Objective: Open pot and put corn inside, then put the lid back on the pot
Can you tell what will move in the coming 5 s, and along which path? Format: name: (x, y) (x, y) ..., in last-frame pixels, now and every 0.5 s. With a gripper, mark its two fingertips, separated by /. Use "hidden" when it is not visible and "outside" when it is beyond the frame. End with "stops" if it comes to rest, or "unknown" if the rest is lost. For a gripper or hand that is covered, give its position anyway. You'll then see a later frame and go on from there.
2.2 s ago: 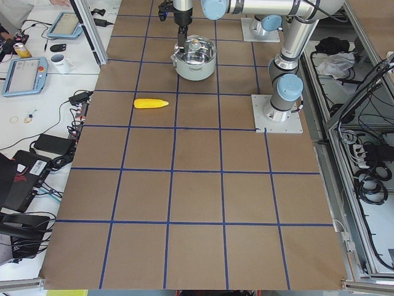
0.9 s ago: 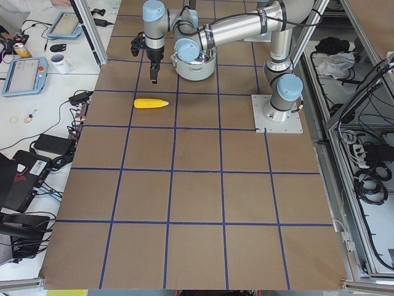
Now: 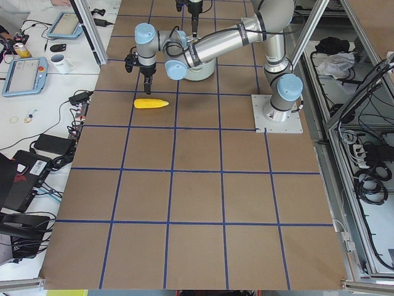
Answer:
yellow corn cob: (150, 104) (150, 104) (150, 104) (151, 98) (152, 88) (158, 77) (174, 63) (189, 50) (195, 50) (196, 57) (196, 59)
glass pot lid: (195, 49) (195, 49) (194, 49) (190, 41) (183, 28) (178, 18) (178, 14) (177, 9) stops
left gripper: (148, 94)/(148, 88) (150, 101)/(150, 93) (151, 108)/(151, 99) (153, 104)/(152, 96) (155, 93)/(154, 85) (162, 80)/(161, 74) (177, 66)/(176, 60) (193, 52)/(192, 47) (198, 49)/(197, 43) stops
right gripper: (195, 37)/(195, 31) (194, 41)/(194, 35) (193, 44)/(193, 40) (189, 38)/(189, 34) (181, 25)/(181, 21) (177, 14)/(177, 11) (177, 10)/(177, 7) (177, 6)/(177, 3) stops

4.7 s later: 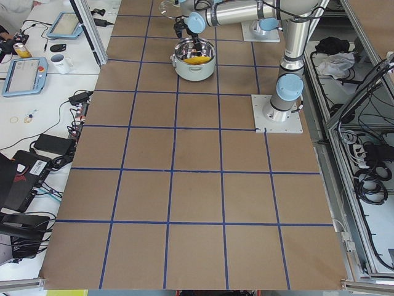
glass pot lid: (177, 8) (179, 11) (180, 13) (185, 21) (195, 41) (197, 45) (196, 47) stops
left gripper: (199, 51)/(197, 44) (193, 51)/(192, 45) (188, 52)/(187, 46) (182, 55)/(182, 48) (177, 59)/(177, 52) (179, 57)/(179, 50) (183, 53)/(183, 47) (186, 50)/(186, 44) stops
right gripper: (177, 4)/(177, 1) (178, 7)/(178, 4) (179, 9)/(179, 6) (184, 17)/(184, 14) (194, 37)/(194, 34) (195, 42)/(195, 38) (194, 44)/(194, 40) stops

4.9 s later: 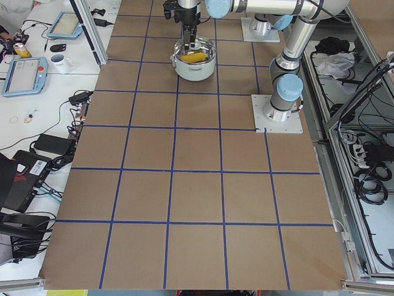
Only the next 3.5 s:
right gripper: (193, 47)/(193, 41) (192, 40)/(192, 35) (190, 33)/(190, 28) outside outside outside outside outside

